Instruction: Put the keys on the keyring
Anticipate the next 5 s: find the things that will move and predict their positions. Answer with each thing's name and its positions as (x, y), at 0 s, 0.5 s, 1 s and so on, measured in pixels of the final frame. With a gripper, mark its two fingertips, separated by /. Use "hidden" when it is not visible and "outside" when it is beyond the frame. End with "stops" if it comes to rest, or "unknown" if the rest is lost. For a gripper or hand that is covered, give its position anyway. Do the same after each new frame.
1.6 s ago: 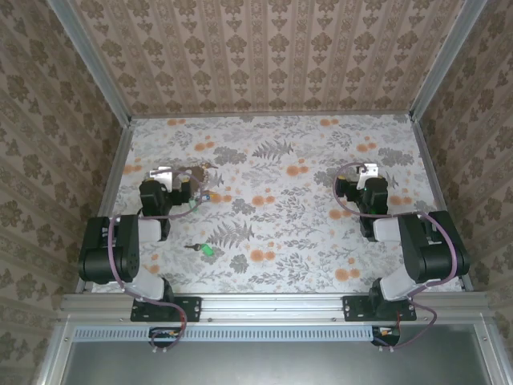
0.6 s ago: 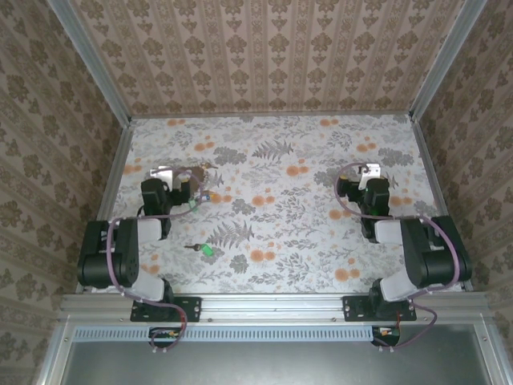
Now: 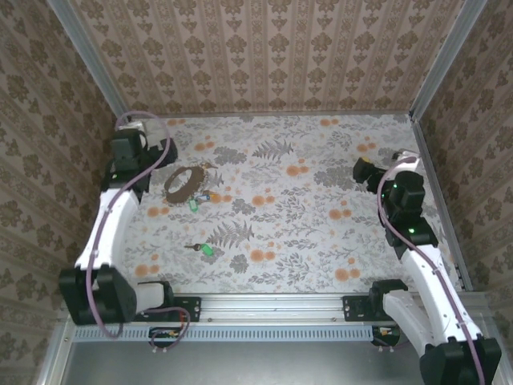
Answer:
large keyring plate with keys: (187, 186) (217, 190) (247, 194) (277, 197) (301, 206) stops
robot's left gripper: (138, 154)/(168, 145) (182, 178)/(204, 171) (209, 180)/(230, 176) (290, 194)/(310, 199) (276, 182)/(296, 189) (164, 213)/(185, 196) (158, 238)/(173, 214) (152, 235)/(169, 212) (151, 233)/(168, 210) (153, 231)/(170, 209) (180, 210)/(196, 204)
robot's right gripper: (364, 159)/(393, 167) (330, 185)/(358, 187) (331, 189)/(359, 192) (346, 188)/(375, 196) (353, 193)/(378, 201) (249, 239)/(260, 227) (210, 263)/(208, 251) (205, 252)/(202, 244) (201, 246)/(200, 242) (199, 241)/(199, 240) (225, 220)/(225, 219)

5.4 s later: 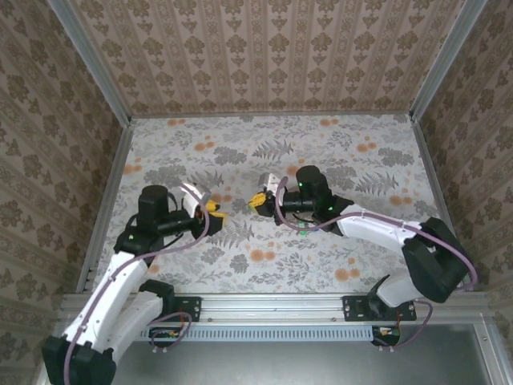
key with green tag: (251, 206) (254, 217) (254, 221) (254, 223) (255, 230) (249, 249) (241, 256) (245, 252) (256, 247) (259, 243) (248, 233)
robot's left gripper: (219, 207)/(226, 216) (244, 214)/(245, 224) (251, 217)/(251, 223) (252, 215)/(253, 221) (254, 225)/(254, 225) (252, 254)/(252, 254) (233, 255)/(233, 255) (239, 256)/(239, 256) (250, 250)/(250, 250) (257, 246)/(257, 246) (245, 234)/(245, 234)
robot's right gripper: (249, 205)/(249, 204) (258, 215)/(258, 214) (259, 219)/(259, 218) (258, 220)/(257, 219) (264, 222)/(265, 210) (315, 183)/(326, 176) (319, 184)/(329, 178) (322, 185)/(333, 180) (323, 188)/(334, 183) (322, 192)/(333, 188) (279, 215)/(283, 216)

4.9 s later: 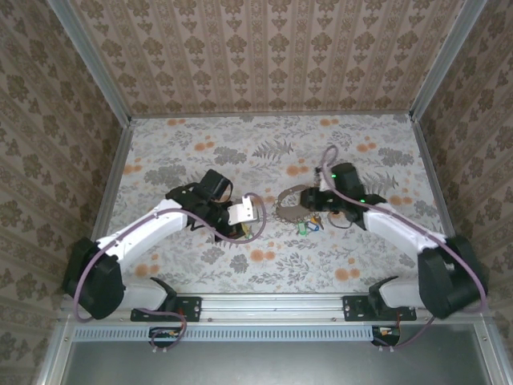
large keyring plate with keys: (301, 206) (301, 206) (301, 206) (301, 206) (305, 204) (309, 201) stops
key with green tag: (248, 233) (247, 233) (255, 241) (263, 249) (265, 248) stops
robot's left gripper: (246, 233)/(246, 233) (244, 237)/(244, 237) (246, 242)/(246, 242) (255, 250)/(255, 250) (259, 246)/(259, 246) (262, 240)/(262, 246) (243, 202)/(245, 211) (211, 194)/(220, 200) (208, 194)/(218, 200) (209, 194)/(220, 200) (212, 195)/(223, 202)
robot's right gripper: (299, 199)/(302, 199) (260, 239)/(262, 241) (250, 240)/(252, 241) (253, 227)/(254, 229) (271, 198)/(273, 201) (304, 184)/(307, 186) (310, 196)/(316, 196) (307, 190)/(314, 187) (336, 199)/(344, 198) (337, 211)/(342, 205) (334, 210)/(335, 204)

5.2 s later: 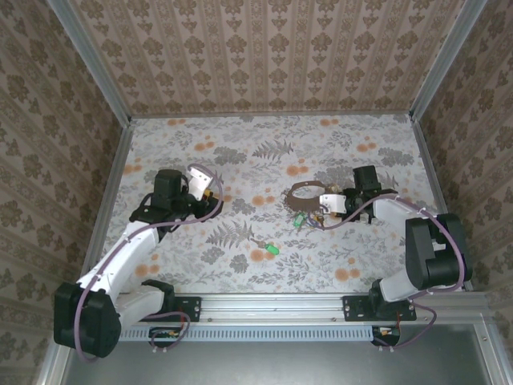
large keyring plate with keys: (309, 201) (309, 200) (309, 199) (303, 199) (297, 198) (303, 191) (301, 182) stops
robot's left gripper: (212, 194)/(222, 201) (214, 195)/(223, 202) (215, 196)/(225, 203) (218, 198)/(228, 205) (248, 187)/(252, 197) (288, 162)/(290, 174) (299, 173)/(302, 186) (305, 176)/(308, 193) (306, 173)/(311, 190) (308, 175)/(313, 189) (312, 183)/(314, 192)
robot's right gripper: (335, 210)/(335, 204) (336, 207)/(336, 200) (333, 204)/(333, 198) (333, 196)/(333, 195) (322, 197)/(322, 196) (318, 183)/(318, 182) (314, 172)/(314, 172) (314, 173)/(314, 172) (312, 175)/(312, 175) stops

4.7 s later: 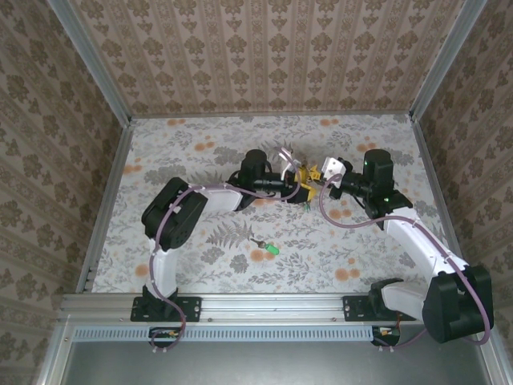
robot's right gripper: (310, 172)/(310, 171) (309, 176)/(309, 176) (309, 181)/(311, 174) (314, 185)/(316, 180) (313, 187)/(315, 180) (312, 180)/(313, 177) (311, 181)/(313, 177) (308, 178)/(311, 175) (309, 174)/(310, 173) stops

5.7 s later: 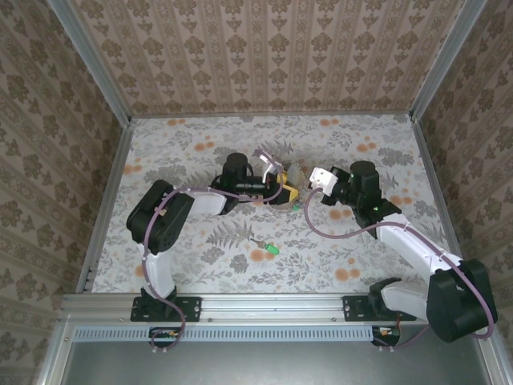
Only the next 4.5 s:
large keyring plate with keys: (292, 185) (281, 187) (285, 189) (289, 190) (289, 189) (289, 189) (288, 187) (286, 184) (282, 186) (282, 187)
robot's right gripper: (311, 177)/(312, 176) (309, 178)/(309, 178) (307, 191)/(308, 188) (306, 183)/(308, 178) (305, 182)/(307, 178) (306, 179)/(307, 177) (307, 177)/(308, 177) (311, 173)/(311, 172) (314, 173)/(315, 172) (309, 182)/(312, 175)

